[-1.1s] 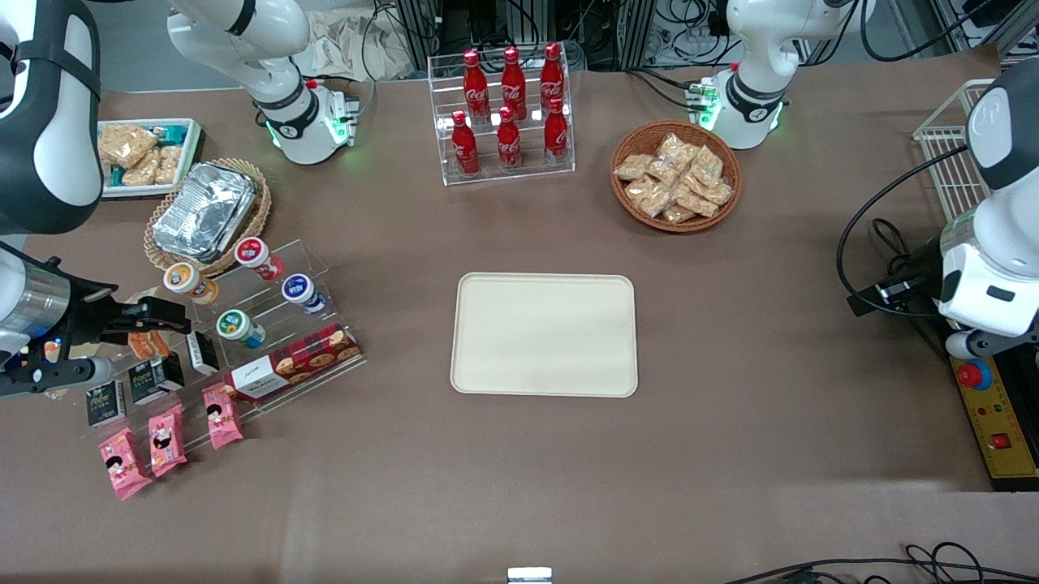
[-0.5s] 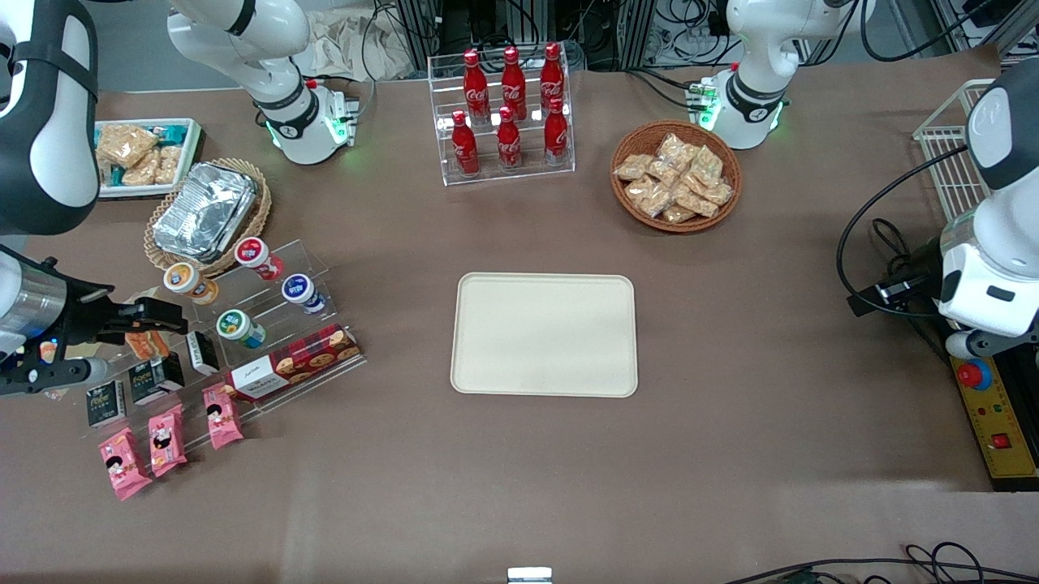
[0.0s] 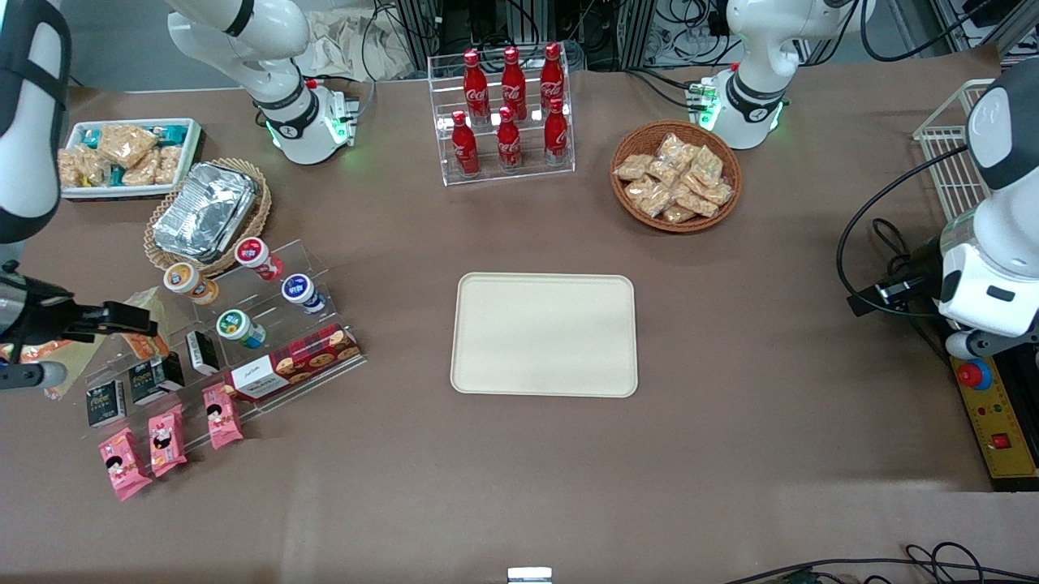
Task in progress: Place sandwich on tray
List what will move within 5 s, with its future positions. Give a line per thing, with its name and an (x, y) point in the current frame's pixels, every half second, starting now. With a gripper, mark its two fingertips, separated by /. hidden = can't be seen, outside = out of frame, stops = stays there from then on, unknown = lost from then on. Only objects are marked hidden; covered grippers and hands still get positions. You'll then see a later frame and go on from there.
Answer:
wrapped triangular sandwich: (58, 352) (58, 352) (58, 352) (58, 352) (58, 352) (58, 352) (58, 352) (58, 352) (56, 352) (49, 353) (36, 354)
left gripper: (158, 329)/(151, 315) (94, 331)/(85, 319) (41, 333)/(33, 324) (30, 341)/(37, 331) (30, 351)/(49, 339) (37, 361)/(58, 349) (41, 366)/(62, 355) (45, 370)/(67, 359) (45, 372)/(66, 362) (33, 370)/(54, 359) (19, 363)/(39, 354)

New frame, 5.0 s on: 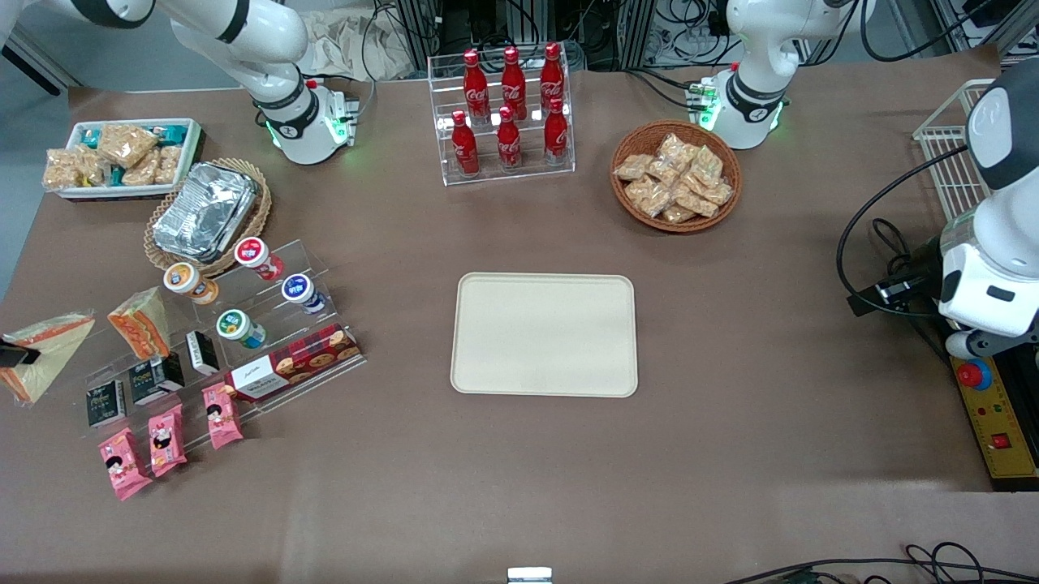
wrapped triangular sandwich: (36, 354) (112, 338) (250, 332) (365, 334) (480, 336) (527, 344) stops
left gripper: (19, 363)/(39, 354) (112, 340)/(118, 329) (256, 331)/(260, 320) (368, 335)/(374, 324) (481, 339)/(488, 329) (529, 349)/(538, 339) (531, 352)/(539, 340) (529, 354)/(539, 339) (523, 359)/(536, 340) (430, 365)/(444, 340) (319, 347)/(317, 326)

